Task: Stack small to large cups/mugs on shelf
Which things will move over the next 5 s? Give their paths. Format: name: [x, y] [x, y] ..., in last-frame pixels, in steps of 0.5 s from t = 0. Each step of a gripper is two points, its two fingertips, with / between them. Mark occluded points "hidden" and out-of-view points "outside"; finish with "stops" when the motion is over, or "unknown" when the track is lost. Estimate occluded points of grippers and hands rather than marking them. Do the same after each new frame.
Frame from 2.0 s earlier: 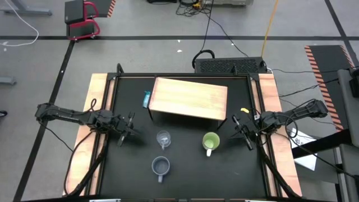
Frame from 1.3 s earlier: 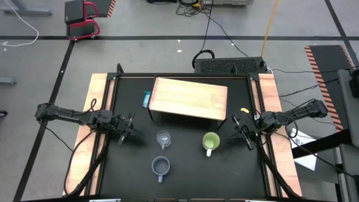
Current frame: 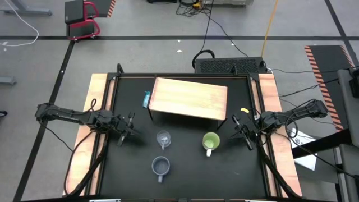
right gripper: [229, 137]/[230, 139] [229, 137]/[230, 139] [228, 137]/[230, 139] [230, 134]/[230, 136] [222, 137]/[223, 138] [218, 140]/[219, 141] [220, 142]/[221, 143] [217, 145]/[218, 147] [214, 145]/[215, 147] [214, 143]/[215, 144] [213, 140]/[214, 141]

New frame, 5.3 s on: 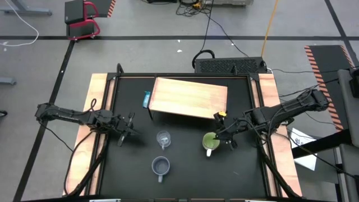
right gripper: [213, 138]/[214, 139] [214, 139]/[216, 141] [215, 140]/[217, 144] [216, 141]/[219, 146] [214, 138]/[217, 144] [211, 135]/[215, 142] [209, 133]/[213, 141] [205, 135]/[210, 143] [202, 137]/[208, 145] [199, 139]/[206, 147] [200, 141]/[208, 147]

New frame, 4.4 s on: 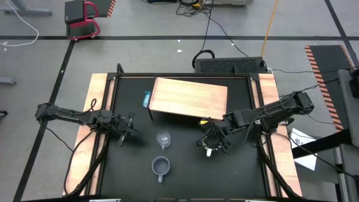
right gripper: [199, 139]/[206, 146] [200, 140]/[207, 147] [201, 141]/[209, 147] [202, 143]/[209, 147] stops

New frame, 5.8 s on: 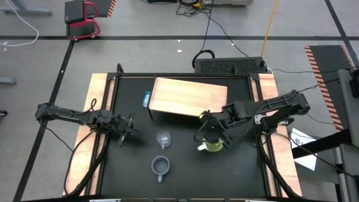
green mug with white handle: [213, 144] [208, 134] [203, 125] [203, 115] [203, 105] [204, 98] [202, 100] [200, 99] stops
right gripper: [204, 140]/[206, 141] [200, 129]/[202, 130] [196, 118]/[198, 120] [197, 108]/[199, 109] [198, 97]/[200, 99] [199, 90]/[201, 91] stops

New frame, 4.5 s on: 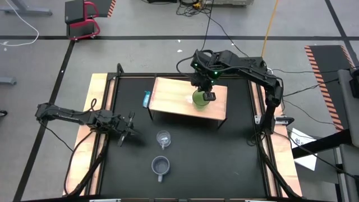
right gripper: [197, 90]/[200, 92] [196, 90]/[199, 92] [195, 90]/[198, 92] [194, 89]/[198, 92] [194, 87]/[198, 93] [195, 82]/[198, 90] [203, 81]/[203, 91] [217, 104]/[217, 115] [223, 122]/[224, 130] [220, 135]/[221, 141] [216, 145]/[218, 150]

